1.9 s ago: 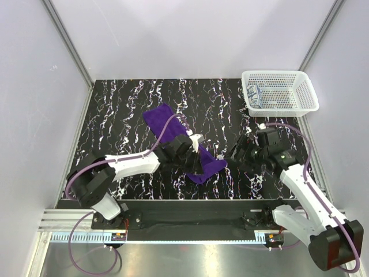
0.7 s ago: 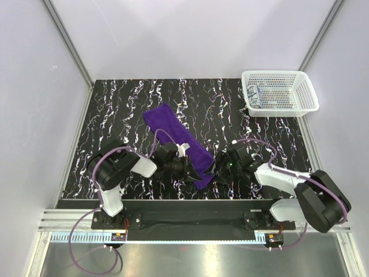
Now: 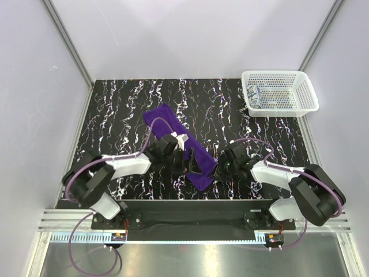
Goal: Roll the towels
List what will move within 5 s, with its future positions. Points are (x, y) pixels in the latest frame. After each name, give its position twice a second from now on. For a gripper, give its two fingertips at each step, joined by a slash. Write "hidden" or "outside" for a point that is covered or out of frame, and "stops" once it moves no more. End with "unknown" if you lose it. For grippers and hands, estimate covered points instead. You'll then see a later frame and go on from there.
purple towel: (181, 147) (183, 148) (184, 147) (185, 147) (188, 149) (188, 151) (187, 149) stops
robot's left gripper: (189, 172)/(201, 172) (198, 178)/(212, 191) (205, 185)/(209, 192) (205, 186)/(206, 187) (210, 189)/(210, 189) (207, 182)/(207, 182) (212, 179)/(212, 179) (211, 181)/(211, 181) (206, 185)/(212, 181) (197, 169)/(213, 179) (204, 180)/(216, 195)
robot's right gripper: (209, 177)/(210, 178) (212, 178)/(214, 179) (214, 182)/(216, 182) (212, 178)/(229, 185) (235, 159)/(252, 169) (224, 165)/(234, 173) (218, 170)/(226, 177) (215, 170)/(222, 176) (213, 175)/(215, 176) (214, 174)/(216, 175) (215, 178)/(217, 179)

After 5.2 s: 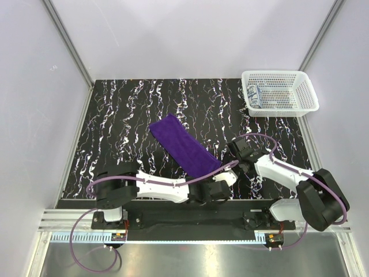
purple towel: (186, 148) (188, 150) (192, 155) (191, 155) (190, 155) (189, 155) (190, 155) (189, 154) (188, 153) (190, 155) (193, 157)
robot's left gripper: (207, 185)/(211, 190) (210, 188)/(211, 188) (206, 186)/(207, 186) (208, 185)/(208, 185) (212, 184)/(212, 184) (211, 185)/(215, 181) (199, 172)/(215, 178) (201, 180)/(214, 197) (209, 185)/(215, 193) (211, 186)/(212, 188) (212, 190)/(213, 191)
robot's right gripper: (215, 178)/(217, 179) (215, 174)/(230, 180) (227, 156)/(243, 165) (218, 171)/(231, 179) (214, 172)/(224, 178) (216, 176)/(219, 177) (216, 174)/(218, 175) (216, 177)/(218, 178) (217, 178)/(219, 179) (215, 177)/(227, 182) (233, 161)/(250, 171)

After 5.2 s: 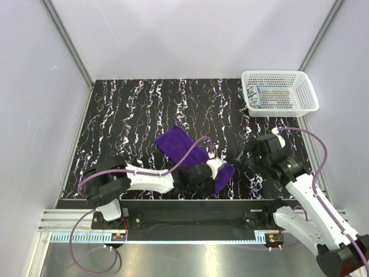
robot's left gripper: (213, 190)/(214, 192) (211, 184)/(212, 184) (211, 183)/(211, 183) (210, 184)/(211, 183) (202, 181)/(212, 179) (206, 174)/(221, 189) (205, 179)/(215, 192) (209, 184)/(211, 185) (211, 184)/(212, 185) (207, 187)/(209, 188) (206, 181)/(207, 181)
robot's right gripper: (236, 158)/(252, 169) (223, 166)/(235, 175) (217, 169)/(228, 178) (211, 174)/(216, 177) (213, 173)/(216, 175) (214, 175)/(217, 176) (214, 175)/(217, 176) (215, 176)/(218, 177) (223, 162)/(240, 170) (232, 151)/(247, 161) (221, 163)/(233, 173)

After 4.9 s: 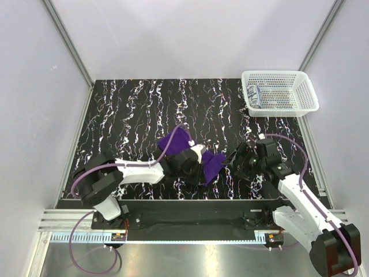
purple towel: (191, 156) (192, 158) (192, 158) (191, 157) (190, 156) (189, 155) (189, 155) (192, 156) (196, 157) (198, 158) (199, 160)
robot's left gripper: (204, 181)/(206, 181) (210, 184)/(211, 183) (210, 182)/(211, 181) (208, 183)/(212, 180) (197, 174)/(210, 174) (204, 175)/(218, 187) (200, 179)/(205, 184) (201, 179)/(202, 180) (203, 180)/(203, 181) (204, 180)/(205, 181) (204, 183)/(205, 184)
robot's right gripper: (223, 163)/(234, 172) (215, 163)/(226, 173) (211, 169)/(221, 177) (211, 171)/(213, 172) (211, 169)/(213, 171) (211, 171)/(213, 172) (211, 172)/(213, 173) (211, 171)/(215, 173) (210, 170)/(224, 178) (223, 160)/(240, 169) (218, 162)/(232, 172)

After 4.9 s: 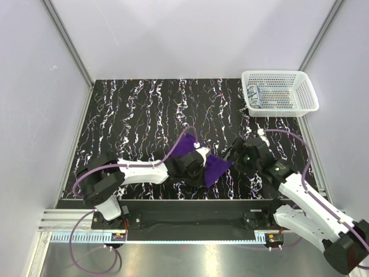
robot's left gripper: (204, 183)/(205, 184) (204, 181)/(205, 181) (208, 180)/(208, 180) (207, 183)/(207, 182) (198, 182)/(207, 179) (201, 169)/(214, 178) (203, 177)/(211, 186) (206, 182)/(206, 182) (203, 179)/(204, 180) (199, 173)/(200, 173) (196, 167)/(196, 167)
robot's right gripper: (220, 157)/(235, 167) (214, 165)/(226, 175) (210, 164)/(221, 173) (210, 166)/(216, 171) (211, 169)/(215, 172) (209, 168)/(214, 171) (209, 169)/(214, 172) (208, 170)/(219, 176) (227, 161)/(243, 171) (217, 160)/(230, 169) (206, 159)/(217, 167)

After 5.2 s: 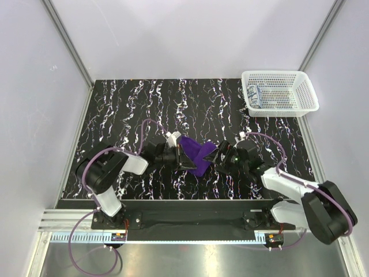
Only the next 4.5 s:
purple towel: (195, 156) (195, 155) (194, 156) (196, 157) (197, 158) (197, 159) (199, 159) (204, 161) (206, 160) (204, 158)
robot's left gripper: (196, 166)/(196, 166) (195, 165)/(195, 165) (187, 168)/(194, 165) (188, 164)/(201, 170) (196, 170)/(210, 181) (201, 174)/(204, 176) (202, 174)/(205, 176) (203, 175)/(205, 177) (203, 172)/(205, 173) (203, 166)/(204, 165)
robot's right gripper: (204, 159)/(215, 167) (199, 157)/(207, 164) (199, 159)/(203, 161) (205, 164)/(210, 166) (204, 166)/(209, 168) (206, 167)/(210, 169) (204, 167)/(218, 173) (218, 155)/(233, 164) (223, 144)/(237, 153) (215, 160)/(227, 169)

